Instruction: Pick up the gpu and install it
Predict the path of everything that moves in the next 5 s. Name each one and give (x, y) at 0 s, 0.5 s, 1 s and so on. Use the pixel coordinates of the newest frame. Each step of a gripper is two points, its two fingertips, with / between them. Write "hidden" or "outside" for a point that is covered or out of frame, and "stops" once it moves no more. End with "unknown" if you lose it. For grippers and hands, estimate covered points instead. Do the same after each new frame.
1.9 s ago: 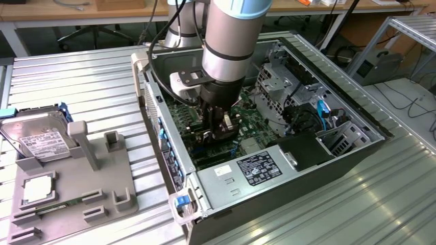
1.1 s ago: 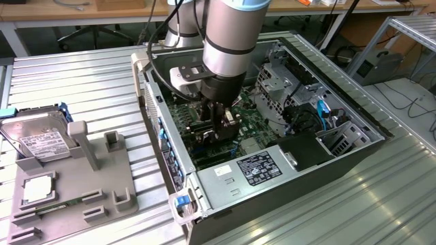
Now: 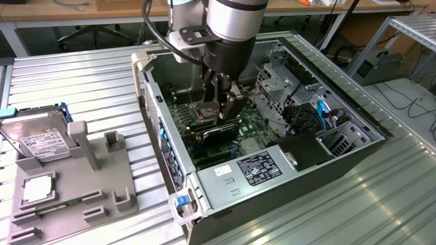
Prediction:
black gripper: (223, 122)/(206, 103) (223, 121)/(206, 102) (223, 120)/(206, 101) (223, 120)/(206, 101) (220, 119)/(208, 105) (217, 117)/(210, 108) (214, 115)/(211, 110) (214, 114)/(213, 111) (216, 115)/(215, 112) (213, 120)/(211, 117) (211, 127)/(209, 124)

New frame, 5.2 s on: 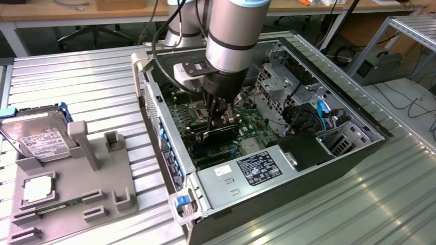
black gripper: (210, 130)/(208, 127) (210, 131)/(208, 128) (210, 131)/(208, 129) (210, 131)/(208, 129) (210, 131)/(208, 128) (210, 131)/(208, 128) (209, 130)/(208, 128) (209, 130)/(208, 127) (210, 127)/(209, 125) (211, 124)/(210, 122) (213, 121)/(211, 118)

